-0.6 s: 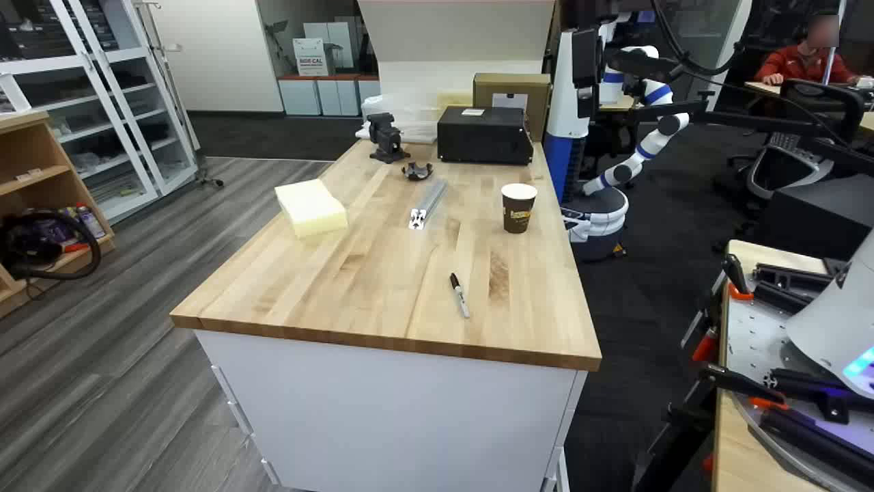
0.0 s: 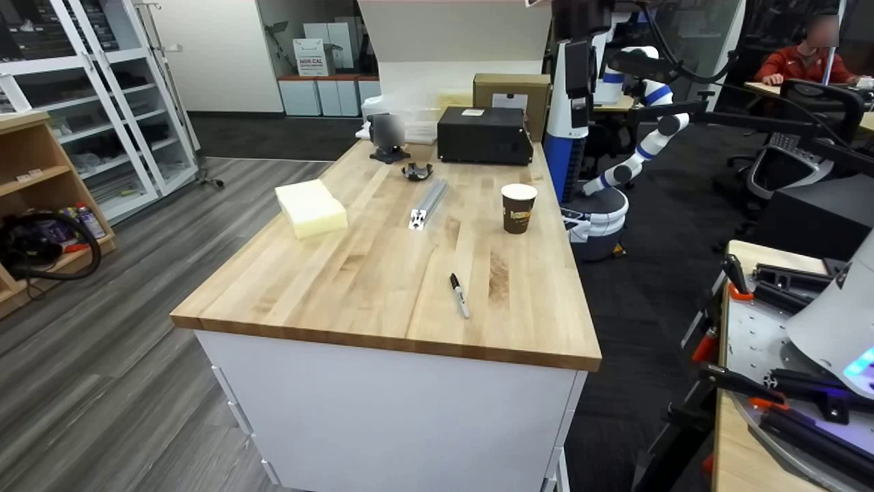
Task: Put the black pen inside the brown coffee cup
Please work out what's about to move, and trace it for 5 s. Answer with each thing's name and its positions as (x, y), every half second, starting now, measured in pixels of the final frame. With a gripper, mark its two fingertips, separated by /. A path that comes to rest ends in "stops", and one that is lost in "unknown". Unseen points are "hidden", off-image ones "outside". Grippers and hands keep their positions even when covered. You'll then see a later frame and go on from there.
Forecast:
black and grey marker pen: (459, 295) (459, 295) (459, 295) (459, 295) (459, 295) (459, 295) (459, 295) (458, 296) (458, 297) (460, 292) (478, 253)
gripper: (584, 120)/(579, 126) (546, 172)/(533, 185) (510, 236)/(483, 258) (488, 247)/(459, 270) (471, 248)/(439, 264) (472, 246)/(437, 258) (483, 264)/(445, 272) (473, 278)/(441, 282) (463, 289)/(450, 291) (458, 292)/(453, 293) (477, 248)/(471, 249)

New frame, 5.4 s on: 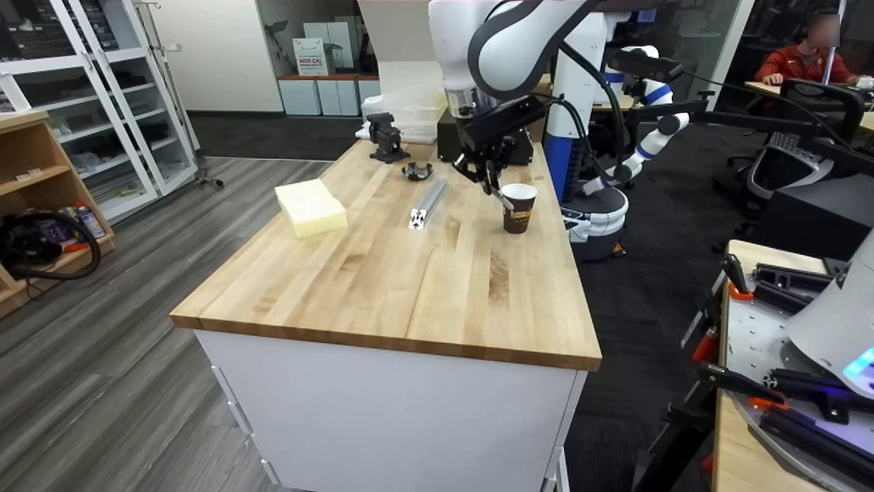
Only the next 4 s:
black and grey marker pen: (500, 195) (506, 167) (509, 156) (501, 161) (513, 171) (516, 172) (511, 176) stops
gripper: (493, 189)/(488, 192) (500, 160)/(495, 163) (504, 148)/(499, 150) (495, 154)/(491, 156) (508, 163)/(503, 165) (511, 163)/(507, 165) (506, 167)/(502, 169) stops

